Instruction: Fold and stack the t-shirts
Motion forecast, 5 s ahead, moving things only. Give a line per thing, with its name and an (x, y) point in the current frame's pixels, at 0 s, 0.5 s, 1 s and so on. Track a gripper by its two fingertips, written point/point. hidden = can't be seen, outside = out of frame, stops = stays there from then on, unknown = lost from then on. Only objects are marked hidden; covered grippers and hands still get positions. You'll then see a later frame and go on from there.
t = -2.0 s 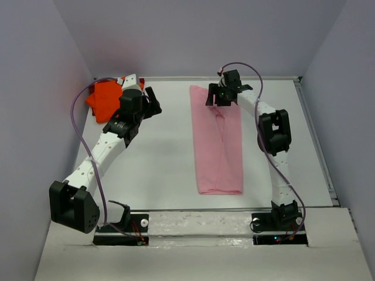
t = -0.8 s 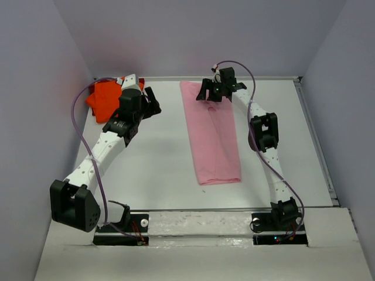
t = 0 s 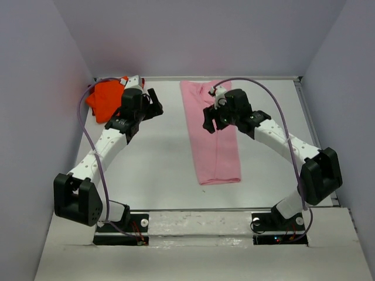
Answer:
pink t-shirt: (212, 132) (212, 132) (212, 132) (212, 132) (212, 132) (212, 132) (211, 133) (209, 144) (204, 144) (204, 135) (204, 130)
robot's left gripper: (145, 110)/(161, 106) (147, 110)/(162, 106) (147, 110)/(163, 106) (150, 111)/(165, 107) (151, 111)/(167, 107) (153, 111)/(169, 108) (153, 111)/(169, 109) (152, 112)/(168, 109) (151, 112)/(167, 109) stops
robot's right gripper: (202, 126)/(213, 119) (211, 147)/(222, 137) (212, 171)/(220, 158) (212, 188)/(216, 176) (215, 186)/(218, 176) (214, 183)/(216, 175) (214, 179)/(214, 179) (207, 192)/(207, 192) (202, 179)/(202, 179) (207, 153)/(207, 153) (201, 138)/(201, 138)

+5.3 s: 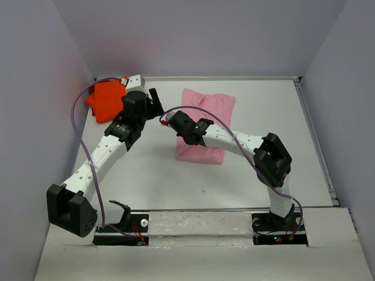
pink t-shirt: (204, 128) (204, 122) (204, 118) stops
robot's right gripper: (200, 130)/(200, 130) (200, 121)/(200, 121) (203, 106)/(203, 106) (207, 109)/(207, 109) (206, 108)/(214, 100) (204, 112)/(213, 104) (201, 112)/(210, 103) (195, 102)/(204, 94) (197, 110)/(205, 102) (192, 116)/(199, 110) (197, 120)/(204, 114)

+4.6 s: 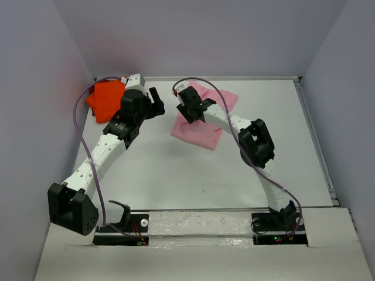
pink t-shirt: (204, 117) (204, 117) (204, 117) (204, 117) (204, 117) (204, 117) (204, 117) (204, 117) (204, 117) (204, 117) (202, 133)
robot's right gripper: (192, 117)/(199, 111) (198, 120)/(205, 115) (202, 117)/(203, 116) (202, 114)/(202, 114) (193, 105)/(193, 105) (184, 110)/(193, 103) (190, 109)/(200, 100) (194, 128)/(204, 119) (185, 146)/(193, 136) (194, 141)/(195, 140) (194, 159)/(194, 159)

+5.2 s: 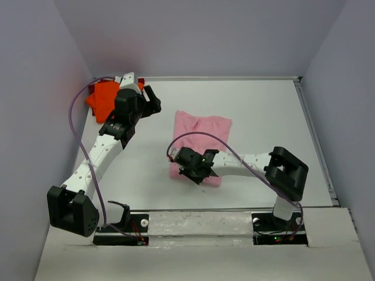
pink t-shirt: (199, 149) (200, 150) (199, 139) (198, 130) (200, 130) (203, 125) stops
robot's right gripper: (196, 177)/(196, 177) (201, 164)/(201, 164) (207, 133)/(207, 133) (205, 110)/(205, 110) (196, 111)/(196, 111) (199, 110)/(206, 103) (203, 110)/(211, 102) (204, 122)/(210, 117) (202, 125)/(208, 119) (199, 123)/(205, 117) (200, 125)/(205, 120)

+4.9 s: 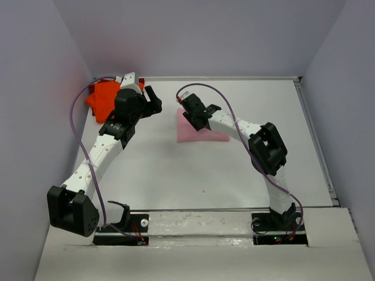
robot's right gripper: (200, 124)/(205, 119) (203, 124)/(203, 124) (209, 118)/(209, 118) (214, 103)/(214, 103) (223, 108)/(230, 102) (219, 97)/(229, 92) (198, 124)/(206, 121) (206, 110)/(208, 112) (207, 117)/(207, 117) (208, 111)/(208, 111) (207, 120)/(207, 120)

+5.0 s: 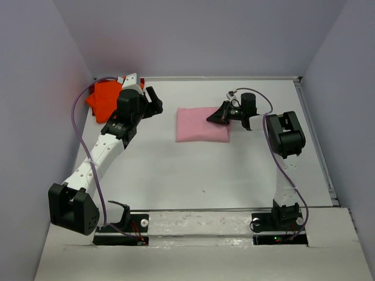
pink t-shirt: (203, 125) (203, 125) (204, 125) (206, 124) (206, 124) (206, 124) (207, 124) (208, 122) (210, 122) (212, 124) (212, 126)
robot's left gripper: (145, 106)/(161, 102) (145, 106)/(161, 102) (145, 106)/(161, 102) (145, 106)/(161, 102) (145, 105)/(160, 102) (146, 106)/(162, 103) (147, 107)/(163, 103) (148, 107)/(163, 104) (152, 115)/(166, 109) (164, 133)/(175, 124) (177, 131)/(186, 121)
robot's right gripper: (207, 120)/(207, 120) (205, 122)/(208, 125) (205, 121)/(208, 125) (210, 109)/(216, 112) (198, 131)/(210, 124) (209, 137)/(222, 124) (199, 142)/(209, 127) (201, 133)/(209, 122) (207, 131)/(207, 131) stops

